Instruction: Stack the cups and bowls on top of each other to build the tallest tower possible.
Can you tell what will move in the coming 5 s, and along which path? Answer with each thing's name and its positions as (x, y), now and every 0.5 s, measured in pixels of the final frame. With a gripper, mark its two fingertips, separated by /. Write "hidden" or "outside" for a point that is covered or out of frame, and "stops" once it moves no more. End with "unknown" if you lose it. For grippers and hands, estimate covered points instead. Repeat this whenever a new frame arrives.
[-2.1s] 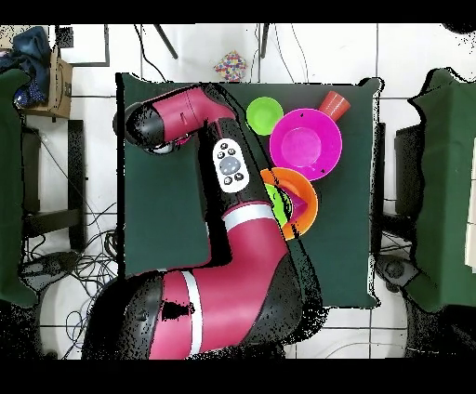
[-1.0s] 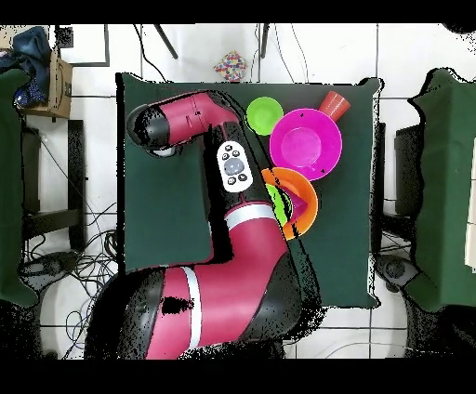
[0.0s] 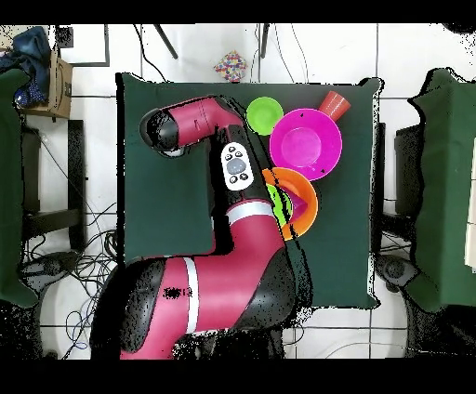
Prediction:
gripper: (182, 129)/(195, 132) (183, 127)/(197, 130) (183, 127)/(196, 129) (181, 126)/(194, 128) (177, 115)/(192, 119) (177, 114)/(192, 117) (180, 121)/(194, 124) (184, 128)/(197, 132) (189, 117)/(202, 120) (190, 109)/(203, 113) (192, 101)/(199, 103)

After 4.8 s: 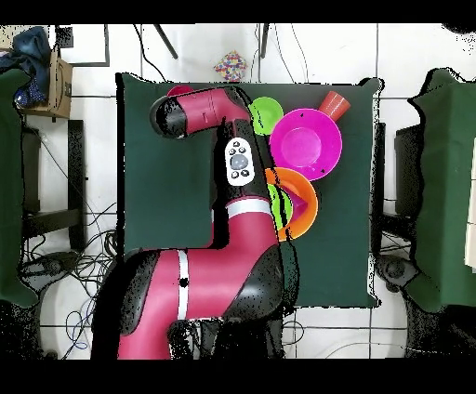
small pink bowl: (181, 103) (184, 99) (183, 98) (175, 97) (173, 92) (170, 98) (165, 109) (156, 128) (147, 139) (161, 146) (197, 156)
gripper: (191, 103)/(199, 105) (192, 100)/(199, 103) (192, 100)/(199, 102) (192, 99)/(192, 99) (190, 92)/(190, 92) (188, 95)/(188, 95) (184, 113)/(184, 113) (180, 131)/(180, 131) (175, 141)/(175, 141) (201, 146)/(201, 146) (233, 154)/(233, 154)

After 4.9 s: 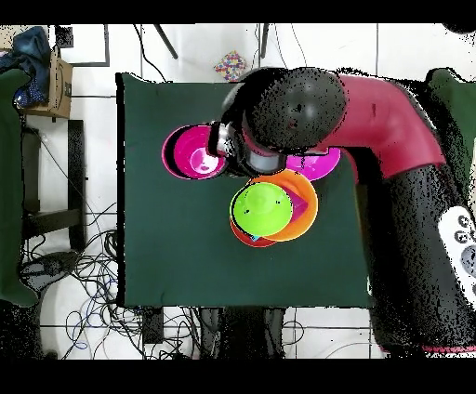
small pink bowl: (194, 152) (207, 172) (212, 189) (226, 194) (232, 199) (235, 203) (239, 204) (234, 202) (235, 197) (253, 187) (264, 176)
gripper: (229, 151)/(229, 151) (239, 168)/(239, 168) (242, 185)/(242, 185) (255, 191)/(255, 191) (261, 195)/(261, 195) (258, 199)/(258, 199) (262, 198)/(262, 198) (257, 195)/(257, 195) (260, 190)/(260, 190) (278, 177)/(278, 177) (289, 169)/(290, 168)

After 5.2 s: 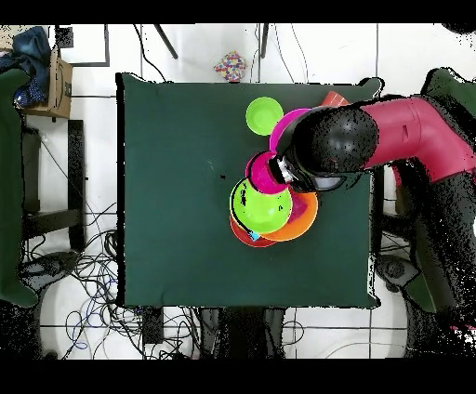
small pink bowl: (269, 172) (245, 155) (246, 157) (247, 140) (242, 144) (242, 144) (242, 144) (242, 144) (237, 139) (235, 135) (232, 133)
large green bowl: (262, 205) (263, 217) (263, 215) (261, 209) stops
gripper: (283, 171)/(295, 165) (282, 167)/(298, 160) (282, 166)/(299, 160) (280, 150)/(297, 144) (239, 123)/(255, 117) (220, 124)/(234, 119) (229, 126)/(242, 121) (239, 126)/(252, 121) stops

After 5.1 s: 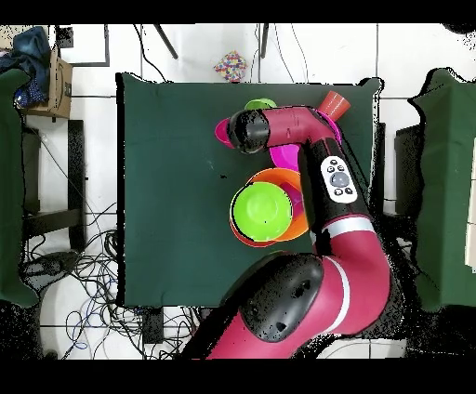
small pink bowl: (232, 132) (234, 127) (235, 127) (225, 118) (215, 112) (208, 120) (213, 147) (224, 175) (233, 195) (237, 204) (241, 209)
gripper: (241, 126)/(251, 123) (246, 117)/(246, 117) (251, 122)/(251, 122) (243, 111)/(243, 111) (237, 103)/(237, 103) (234, 107)/(234, 107) (241, 137)/(241, 137) (254, 166)/(254, 166) (258, 183)/(258, 183) (260, 192)/(260, 192) (262, 197)/(262, 197)

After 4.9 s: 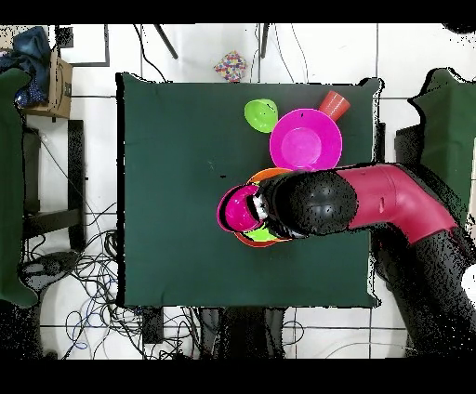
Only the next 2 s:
small pink bowl: (241, 209) (242, 212) (240, 215) (249, 216) (261, 213)
gripper: (262, 197)/(262, 197) (261, 199)/(261, 199) (257, 202)/(257, 202) (265, 203)/(265, 203) (276, 201)/(276, 201)

